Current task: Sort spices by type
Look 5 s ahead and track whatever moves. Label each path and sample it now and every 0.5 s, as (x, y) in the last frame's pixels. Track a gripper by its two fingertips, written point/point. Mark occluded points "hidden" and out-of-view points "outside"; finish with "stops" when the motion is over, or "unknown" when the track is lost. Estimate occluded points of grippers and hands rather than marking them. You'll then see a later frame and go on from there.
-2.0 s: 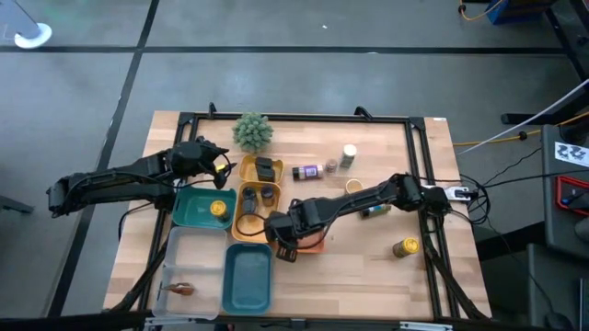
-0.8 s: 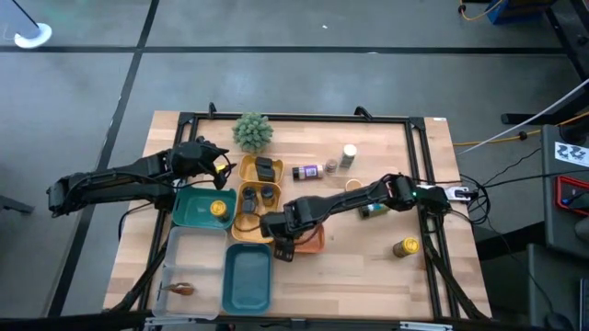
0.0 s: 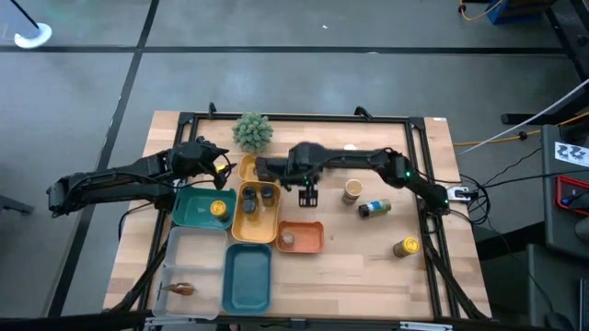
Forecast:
robot's right gripper: (310, 192)/(310, 177) (321, 166)/(324, 152) (331, 170)/(334, 156) (330, 173)/(332, 160) (331, 172)/(333, 162) (331, 174)/(333, 165) (312, 197)/(314, 187) (314, 229)/(315, 217) (307, 242)/(308, 230) (303, 243)/(304, 231) (299, 243)/(301, 231)

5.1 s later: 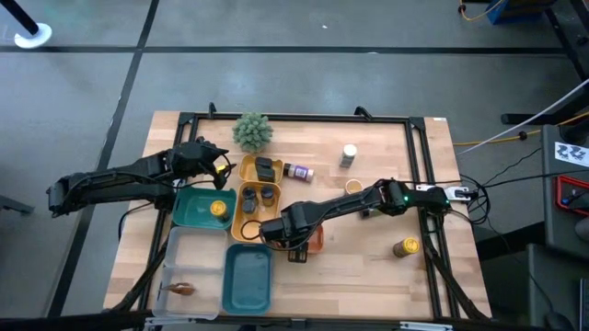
robot's right gripper: (299, 243)/(301, 231) (299, 243)/(301, 231) (299, 239)/(300, 228) (298, 242)/(300, 225) (307, 238)/(310, 220) (305, 207)/(307, 188) (297, 173)/(301, 157) (305, 183)/(309, 168) (306, 181)/(309, 171) (310, 183)/(313, 174) (312, 177)/(315, 168)

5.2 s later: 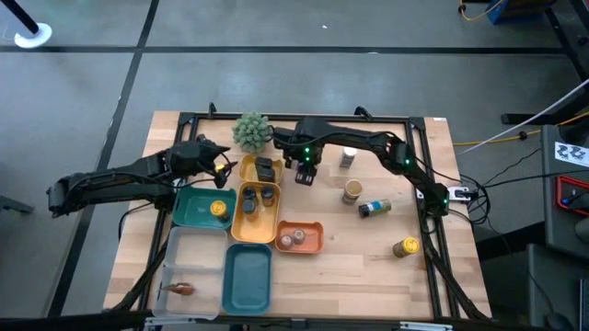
purple-label spice bottle with black cap: hidden hidden hidden hidden (252, 182) (251, 182) (248, 182) (248, 183) (244, 192) (243, 214) (243, 222)
robot's left gripper: (230, 150)/(237, 162) (241, 159)/(242, 174) (243, 170)/(241, 186) (243, 172)/(241, 188) (243, 172)/(241, 188) (244, 170)/(242, 186) (244, 174)/(242, 186) (244, 174)/(242, 186) (245, 187)/(241, 199) (246, 211)/(241, 223) (246, 215)/(242, 228)
robot's right gripper: (310, 175)/(313, 165) (290, 178)/(292, 168) (268, 186)/(269, 175) (268, 191)/(269, 180) (260, 192)/(261, 181) (252, 191)/(253, 179) (250, 190)/(251, 178) (250, 192)/(251, 178) (262, 192)/(264, 173) (276, 192)/(278, 174) (273, 201)/(276, 182)

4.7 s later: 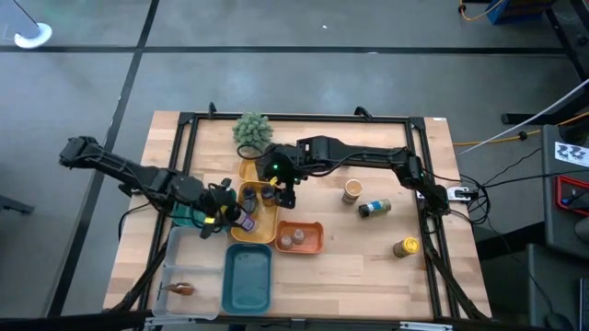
robot's left gripper: (245, 212)/(241, 224) (247, 217)/(243, 229) (249, 218)/(246, 230) (249, 219)/(245, 232) (248, 220)/(245, 235) (246, 218)/(242, 233) (242, 215)/(238, 230) (240, 211)/(235, 226) (236, 202)/(231, 218) (234, 199)/(230, 215) (234, 196)/(231, 212)
robot's right gripper: (275, 194)/(278, 175) (270, 211)/(272, 191) (266, 232)/(266, 211) (267, 236)/(266, 215) (268, 236)/(267, 215) (272, 236)/(271, 215) (280, 230)/(280, 210) (297, 201)/(300, 181) (313, 167)/(318, 148) (321, 143)/(328, 125) (339, 142)/(346, 127)

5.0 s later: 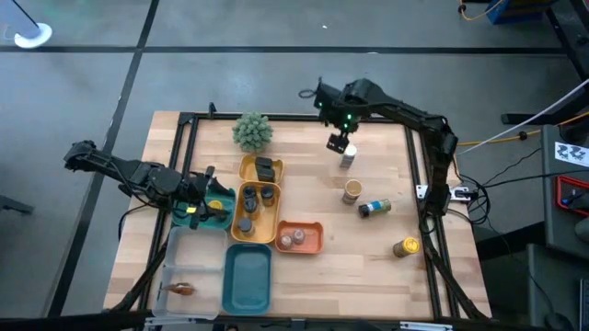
spice bottle with white cap: (348, 156) (348, 156) hidden hidden (348, 156) (348, 156) hidden hidden (305, 168) (293, 175) (282, 185)
robot's left gripper: (234, 196)/(231, 212) (234, 196)/(231, 212) (234, 196)/(231, 212) (234, 196)/(231, 212) (234, 196)/(231, 212) (234, 196)/(231, 212) (234, 195)/(231, 211) (234, 195)/(231, 210) (234, 194)/(231, 210) (239, 187)/(237, 204) (257, 180)/(257, 197)
robot's right gripper: (339, 142)/(346, 127) (345, 160)/(353, 145) (344, 156)/(350, 141) (346, 154)/(353, 139) (346, 159)/(351, 144) (343, 161)/(349, 148) (342, 163)/(348, 149) (338, 166)/(342, 158) (314, 169)/(317, 159) (285, 181)/(287, 169) (279, 192)/(281, 179)

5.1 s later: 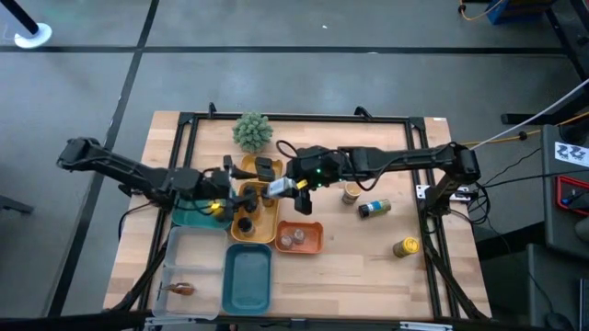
spice bottle with white cap: (282, 187) (277, 189) (274, 193) (274, 193) (275, 193) (276, 192) (278, 192) (278, 191) (273, 190) (260, 190) (255, 189)
robot's left gripper: (260, 177)/(261, 194) (270, 183)/(270, 200) (272, 186)/(272, 202) (271, 189)/(271, 204) (271, 191)/(271, 202) (271, 191)/(271, 202) (271, 190)/(271, 202) stops
robot's right gripper: (279, 194)/(281, 181) (275, 197)/(277, 184) (272, 202)/(273, 190) (271, 203)/(272, 190) (268, 200)/(270, 185) (270, 194)/(271, 178) (294, 182)/(296, 165) (294, 187)/(299, 171) (281, 189)/(287, 173) (273, 189)/(279, 173) (279, 189)/(284, 173)

